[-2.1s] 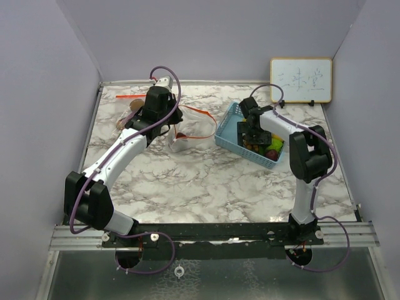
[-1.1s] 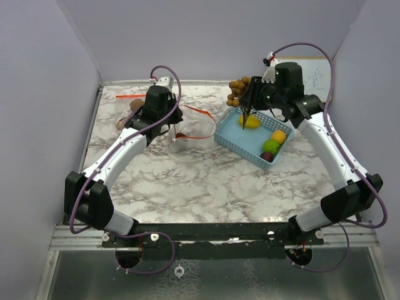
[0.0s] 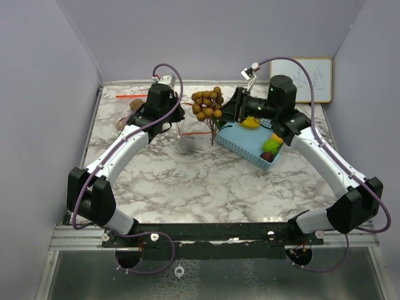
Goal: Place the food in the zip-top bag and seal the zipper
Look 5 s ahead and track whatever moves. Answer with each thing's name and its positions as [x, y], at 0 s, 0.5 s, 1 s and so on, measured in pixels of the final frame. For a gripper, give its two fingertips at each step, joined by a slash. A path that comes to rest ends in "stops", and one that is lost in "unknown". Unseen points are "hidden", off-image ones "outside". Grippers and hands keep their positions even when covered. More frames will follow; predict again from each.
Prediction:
clear zip-top bag with orange zipper: [192, 129] [189, 129] [184, 125] [181, 123] [180, 119] [179, 122] [187, 131] [216, 142] [215, 143] [213, 144] [210, 144]
bunch of brown longans: [208, 108] [200, 125] [201, 124] [198, 127] [199, 129] [200, 119] [206, 118] [223, 123] [222, 131] [221, 139] [220, 137]
dark purple fruit: [186, 144] [182, 140] [175, 132] [166, 128] hidden [168, 129] [177, 142] [214, 156] [210, 155] [207, 154] [203, 153]
robot's left gripper: [184, 112]/[184, 112] [185, 110]/[185, 110] [189, 110]/[189, 110] [195, 109]/[195, 109] [203, 111]/[203, 111] [203, 110]/[203, 110] [204, 112]/[204, 112] [214, 132]/[214, 132] stops
robot's right gripper: [210, 116]/[213, 116] [203, 132]/[207, 133] [202, 130]/[207, 131] [194, 132]/[200, 133] [203, 137]/[210, 136] [199, 117]/[205, 117] [203, 117]/[210, 117] [210, 122]/[217, 121] [210, 141]/[226, 137] [220, 121]/[242, 117] [237, 141]/[251, 139]

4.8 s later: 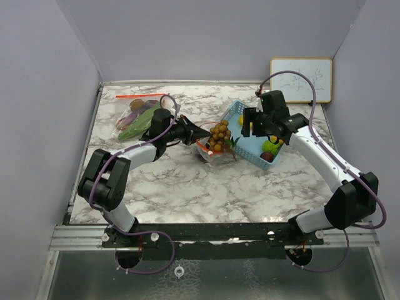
clear zip-top bag with orange zipper: [213, 144] [204, 143] [196, 143] [196, 130] [196, 117] [207, 125] [210, 133] [206, 139] [204, 143] [204, 139] [204, 136]
bunch of brown longans: [221, 137] [219, 135] [217, 133] [218, 122] [219, 111] [221, 115] [220, 122] [218, 132] [217, 138] [217, 133] [216, 128]
dark purple fruit: [207, 154] [197, 153] [186, 152] [187, 139] [187, 127] [201, 142] [204, 153] [198, 153] [194, 153] [195, 151] [196, 149]
robot's left gripper: [210, 133]/[210, 133] [211, 131]/[211, 131] [211, 128]/[211, 128] [214, 111]/[214, 111] [213, 96]/[213, 96] [211, 99]/[211, 99] [207, 110]/[207, 110] [213, 125]/[213, 125] [212, 122]/[212, 122] [211, 117]/[211, 117] [211, 115]/[211, 115]
robot's right gripper: [242, 132]/[258, 131] [228, 140]/[242, 137] [218, 139]/[229, 135] [214, 130]/[224, 127] [212, 119]/[219, 117] [221, 107]/[222, 106] [233, 118]/[235, 118] [213, 137]/[222, 137] [230, 127]/[243, 127] [234, 148]/[245, 149] [223, 140]/[233, 141]

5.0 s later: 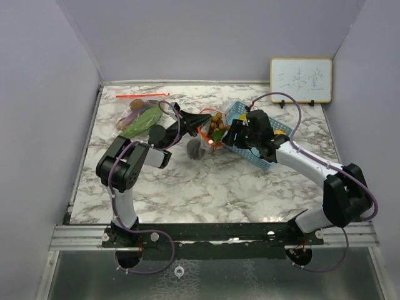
clear zip-top bag with orange zipper: [204, 136] [204, 133] [204, 129] [199, 122] [196, 117] [192, 121] [189, 124] [192, 124] [195, 128] [194, 132] [194, 133]
bunch of brown longans: [216, 128] [214, 124] [211, 120] [202, 117] [198, 118] [186, 121] [179, 124] [184, 126] [195, 128] [199, 130] [200, 130]
dark purple fruit: [196, 149] [197, 147] [199, 145] [196, 142] [200, 142] [186, 143] [177, 143] [181, 145] [187, 149] [187, 152] [187, 152]
robot's left gripper: [211, 115]/[211, 115] [210, 112]/[210, 112] [199, 109]/[199, 109] [195, 89]/[195, 89] [183, 109]/[183, 109] [190, 108]/[190, 108] [188, 114]/[188, 114] [192, 109]/[192, 109] [195, 112]/[195, 112] stops
robot's right gripper: [223, 140]/[233, 141] [218, 132]/[223, 133] [223, 124]/[224, 124] [217, 105]/[218, 105] [206, 99]/[207, 99] [208, 118]/[208, 118] [213, 112]/[214, 112] [210, 114]/[221, 114] [231, 96]/[253, 98] [239, 116]/[259, 111] [241, 123]/[258, 116]

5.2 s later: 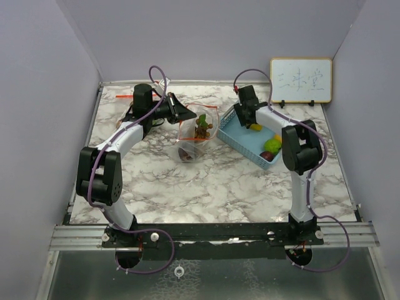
blue plastic basket: [255, 134] [255, 134] [255, 134] [255, 134] [254, 132] [252, 128] [247, 122] [246, 119] [245, 119] stops
yellow star fruit: [253, 126] [233, 124] [212, 122] [204, 127] [205, 135] [206, 138] [206, 137] [206, 138] [206, 139] stops
bumpy green fruit: [273, 146] [272, 147] [271, 147] [271, 147] [271, 147] [266, 141] [257, 132] [253, 123] [247, 116] [242, 108] [238, 106]
dark red apple: [267, 156] [267, 156] [267, 156] [267, 156] [267, 156] [260, 150] [247, 139] [237, 131] stops
round orange fruit: [279, 138] hidden hidden hidden hidden hidden [266, 123] stops
robot's right gripper: [246, 122]/[256, 118] [236, 107]/[246, 105] [197, 106]/[205, 102] [203, 109]/[224, 104] [257, 137]/[279, 143] [262, 143]/[283, 145] [257, 127]/[278, 130] [247, 118]/[267, 119] [240, 123]/[257, 124] [234, 108]/[251, 111] [232, 102]/[242, 105]

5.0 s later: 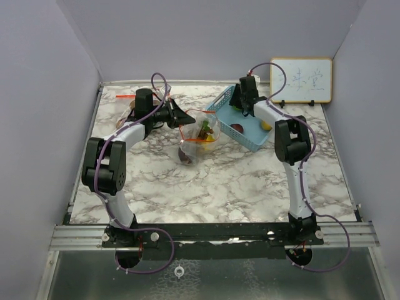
bumpy green fruit: [238, 106] [239, 93] [223, 113] [208, 130] stops
dark red apple: [237, 129] [237, 129] [237, 129] [237, 129] hidden hidden [237, 127] [238, 127] [241, 128] [242, 126] [222, 119]
robot's right gripper: [232, 102]/[242, 105] [226, 93]/[238, 93] [194, 116]/[205, 113] [209, 105]/[230, 105] [225, 126]/[245, 128] [224, 126]/[244, 128] [234, 106]/[253, 115] [232, 125]/[249, 133] [236, 128]/[242, 131] [240, 119]/[248, 122] [223, 99]/[231, 101]

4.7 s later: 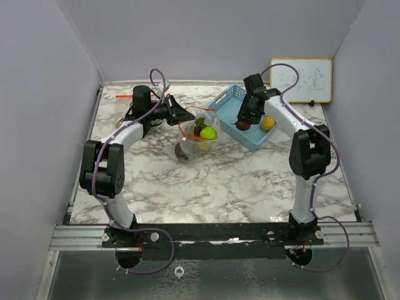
dark red apple: [242, 124] [209, 116] [200, 133] [198, 135] stops
round orange fruit: [268, 123] hidden hidden [268, 123] [267, 124] [267, 124] [261, 134] [258, 127] [255, 124] [255, 120] [236, 114]
robot's right gripper: [240, 119]/[248, 122] [200, 101]/[209, 102] [195, 111]/[214, 114] [242, 104]/[263, 110] [253, 121]/[273, 121] [261, 117]/[277, 118] [265, 120]/[270, 120] [250, 124]/[268, 124] [248, 127]/[264, 127] [248, 122]/[260, 123] [235, 94]/[248, 95]

